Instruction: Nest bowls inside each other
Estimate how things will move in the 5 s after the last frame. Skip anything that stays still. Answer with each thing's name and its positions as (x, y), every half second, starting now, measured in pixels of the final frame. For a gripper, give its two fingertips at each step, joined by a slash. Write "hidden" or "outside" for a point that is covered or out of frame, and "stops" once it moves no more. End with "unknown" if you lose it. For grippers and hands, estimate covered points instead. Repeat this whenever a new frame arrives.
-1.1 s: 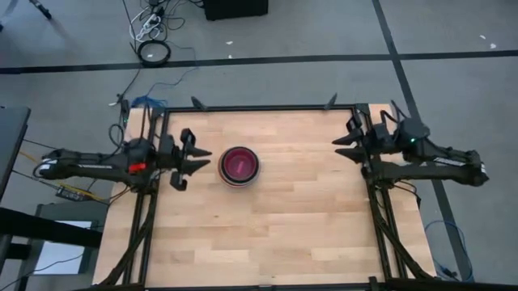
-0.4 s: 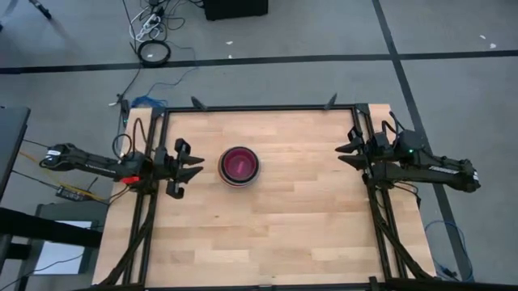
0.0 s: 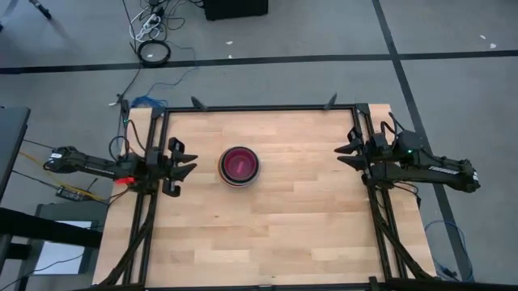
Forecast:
robot's left gripper: (198, 158)/(197, 165) (202, 164)/(202, 171) (207, 172)/(207, 178) (190, 160)/(189, 168) (201, 169)/(200, 176) stops
robot's right gripper: (337, 157)/(335, 151) (332, 161)/(330, 155) (322, 173)/(320, 168) (325, 168)/(323, 162) (323, 171)/(321, 165) (319, 168)/(319, 162) stops

